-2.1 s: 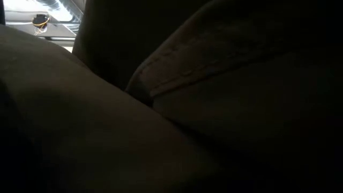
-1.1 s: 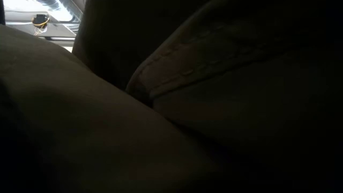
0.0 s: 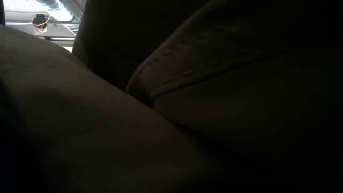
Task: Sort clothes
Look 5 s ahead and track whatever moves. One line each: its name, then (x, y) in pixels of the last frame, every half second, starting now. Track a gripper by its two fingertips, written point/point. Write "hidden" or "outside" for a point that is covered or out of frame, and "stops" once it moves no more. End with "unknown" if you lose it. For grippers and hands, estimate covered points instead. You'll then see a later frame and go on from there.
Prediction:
khaki trousers: (180, 96) (180, 96) (177, 97) (176, 98) (183, 72) (194, 26) (197, 15) (202, 43) (198, 62) stops

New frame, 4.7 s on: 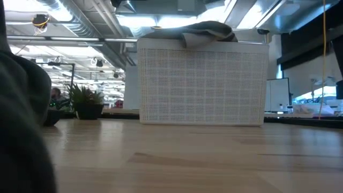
dark green hoodie: (11, 118) (11, 118) (11, 118) (11, 118) (16, 118) (44, 119) (72, 121) (121, 107) (151, 101) (147, 102) (139, 101)
right gripper: outside outside (109, 18)/(115, 21) (116, 26)/(124, 26) (123, 41)/(132, 38) (127, 78)/(135, 78) (131, 115)/(139, 118) (211, 73)/(219, 74) (219, 56)/(234, 56) (150, 81)/(172, 83) (139, 101)/(151, 105)

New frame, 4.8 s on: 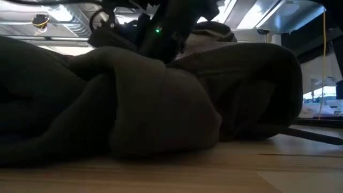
khaki trousers: (198, 62) (198, 62) (198, 62) (198, 61) (198, 58) (200, 61) (202, 68) (201, 70) (201, 70) (204, 70) (218, 69)
dark green hoodie: (139, 101) (135, 99) (118, 87) (121, 68) (135, 52) (158, 46) (180, 56) (180, 64) (180, 64) (182, 64) (194, 64)
white perforated laundry basket: (203, 83) (203, 83) (203, 83) (203, 83) (203, 83) (203, 83) (203, 83) (203, 83) (203, 83) (205, 83) (218, 83)
right gripper: (134, 102)/(153, 106) (141, 91)/(147, 93) (130, 54)/(137, 54) outside outside outside outside (190, 30)/(201, 31) (159, 20)/(171, 19) (133, 40)/(147, 39) (144, 54)/(152, 55)

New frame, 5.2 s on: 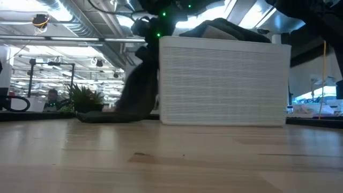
dark green hoodie: (198, 63) (202, 62) (209, 51) (219, 50) (228, 51) (229, 58) (230, 63) stops
right gripper: (148, 59)/(154, 61) (150, 50)/(155, 52) outside outside outside (206, 28)/(214, 29) (196, 58)/(207, 60) outside outside outside (256, 15)/(258, 8)

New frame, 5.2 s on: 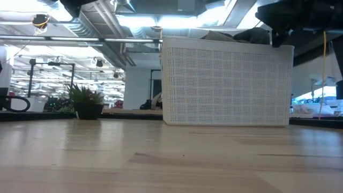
left gripper: outside outside outside outside outside outside (94, 28)/(88, 19) (95, 33)/(89, 24) (93, 48)/(88, 39) stops
right gripper: (256, 15)/(258, 8) (264, 19)/(268, 12) (276, 32)/(280, 21) (281, 40)/(283, 31) (275, 42)/(278, 35) (270, 45)/(274, 38) (271, 45)/(275, 38) (273, 43)/(278, 36) (275, 41)/(279, 34) stops

